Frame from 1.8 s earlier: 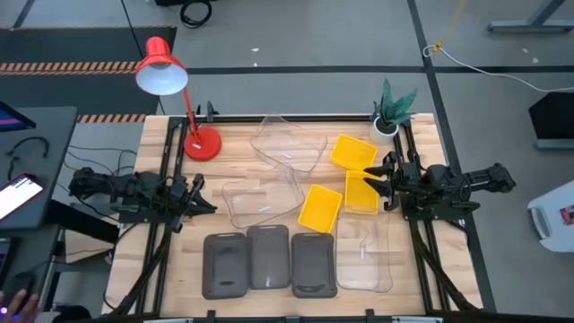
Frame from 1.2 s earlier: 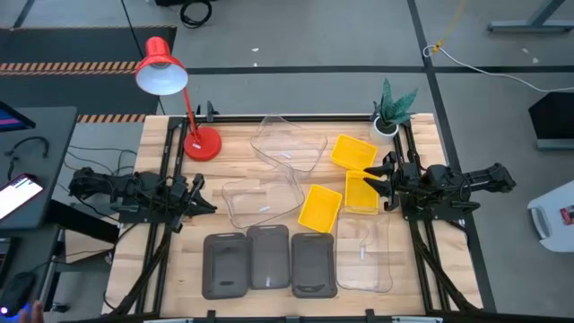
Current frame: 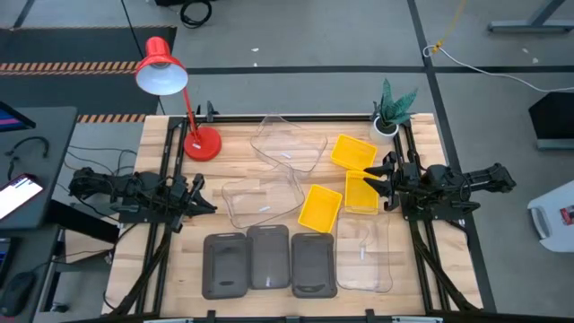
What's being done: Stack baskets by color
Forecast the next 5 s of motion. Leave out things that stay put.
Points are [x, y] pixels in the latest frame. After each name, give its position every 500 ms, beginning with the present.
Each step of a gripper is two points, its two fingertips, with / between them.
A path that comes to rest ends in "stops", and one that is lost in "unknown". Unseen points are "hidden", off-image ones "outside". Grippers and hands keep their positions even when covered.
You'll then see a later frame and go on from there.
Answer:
robot's right gripper: [363, 178]/[363, 169] [364, 177]/[364, 169] [374, 168]/[373, 160] [363, 170]/[363, 162] [345, 177]/[346, 169] [329, 187]/[330, 178] [324, 191]/[326, 183] [330, 189]/[333, 181] [342, 167]/[345, 160] [342, 161]/[345, 154] [343, 147]/[347, 141]

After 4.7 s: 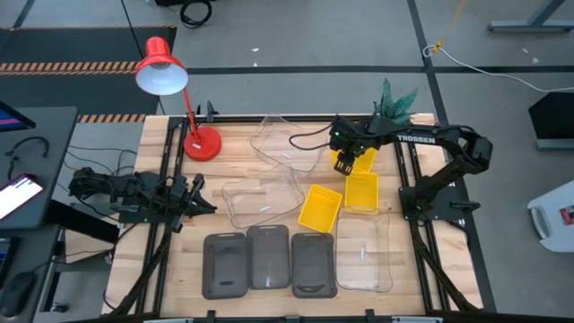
yellow basket: [353, 154] [353, 154] [353, 154] [354, 153] [353, 149] [356, 143] [358, 142] [354, 144] [346, 152] [350, 171] [358, 182]
robot's right gripper: [341, 158]/[345, 151] [348, 142]/[352, 136] [351, 141]/[354, 135] [352, 145]/[353, 140] [353, 137]/[353, 136] [362, 133]/[362, 133] [365, 132]/[365, 132] [364, 136]/[364, 136] [357, 145]/[358, 144] [362, 165]/[363, 165] [372, 175]/[372, 175]

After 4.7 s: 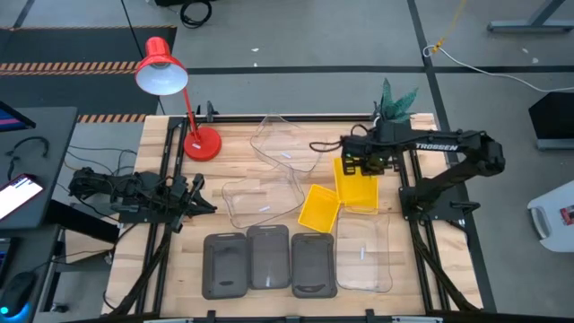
yellow basket: [355, 180] [360, 183] [361, 188] stops
robot's right gripper: [367, 174]/[368, 174] [373, 179]/[374, 179] [373, 187]/[374, 187] [371, 190]/[373, 190] [372, 190]/[379, 191] [346, 167]/[352, 166] [329, 173]/[334, 170] [323, 172]/[328, 168] [319, 180]/[323, 175] [320, 186]/[323, 180] [323, 187]/[326, 181]

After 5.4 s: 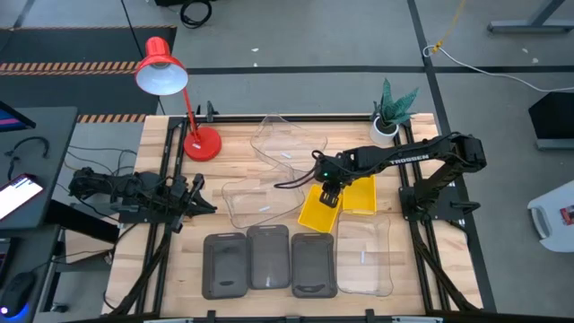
yellow basket: [320, 208] [320, 208] [321, 209] [321, 209] [326, 201] [332, 191] [339, 183] [355, 180] [361, 183] [359, 188] [358, 190]
robot's right gripper: [324, 189]/[327, 183] [322, 189]/[324, 183] [323, 193]/[325, 187] [325, 192]/[326, 191] [321, 187]/[321, 187] [323, 171]/[323, 170] [340, 159]/[341, 158] [357, 160]/[358, 159] [358, 168]/[358, 167] [356, 178]/[357, 175] [357, 175]/[359, 168]

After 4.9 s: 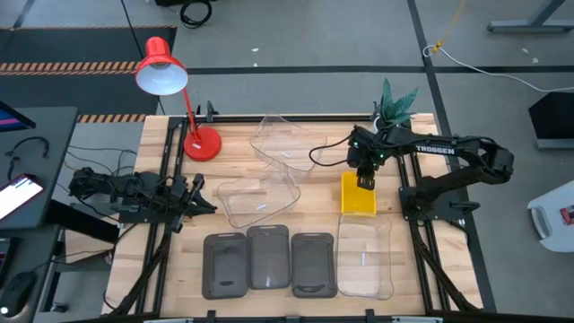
yellow basket: [358, 195] [358, 182] [361, 168] stops
yellow basket: [358, 196] [358, 183] [361, 169] stops
yellow basket: [358, 192] [358, 180] [361, 167] stops
robot's right gripper: [357, 177]/[358, 170] [361, 164]/[362, 155] [361, 142]/[364, 133] [355, 146]/[359, 139] [333, 170]/[337, 162] [329, 206]/[332, 197] [336, 240]/[338, 231] [371, 227]/[374, 217] [371, 215]/[372, 206] [364, 219]/[365, 213] [363, 217]/[363, 214]

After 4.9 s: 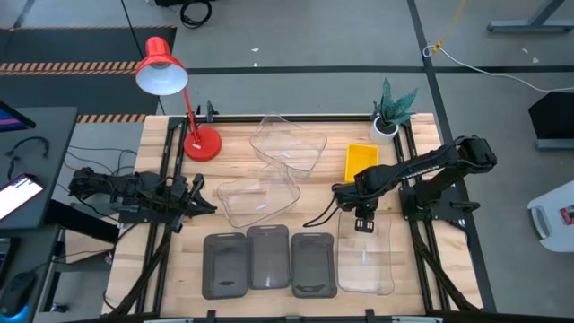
clear plastic bin: [365, 251] [369, 242] [373, 232] [347, 200] [320, 168] [295, 159] [272, 166] [263, 171] [258, 175] [261, 175] [265, 174]
robot's left gripper: [215, 210]/[214, 212] [215, 210]/[214, 212] [215, 210]/[214, 212] [215, 210]/[214, 212] [215, 210]/[214, 212] [215, 210]/[215, 212] [215, 210]/[214, 212] [215, 210]/[214, 212] [215, 210]/[214, 212] [215, 210]/[214, 212] [197, 230]/[196, 231]
robot's right gripper: [363, 218]/[363, 213] [366, 213]/[366, 212] [369, 198]/[369, 198] [352, 164]/[352, 164] [335, 134]/[335, 133] [314, 133]/[314, 132] [295, 137]/[295, 137] [290, 151]/[291, 150] [292, 162]/[292, 162] [294, 156]/[294, 156] [299, 158]/[299, 158]

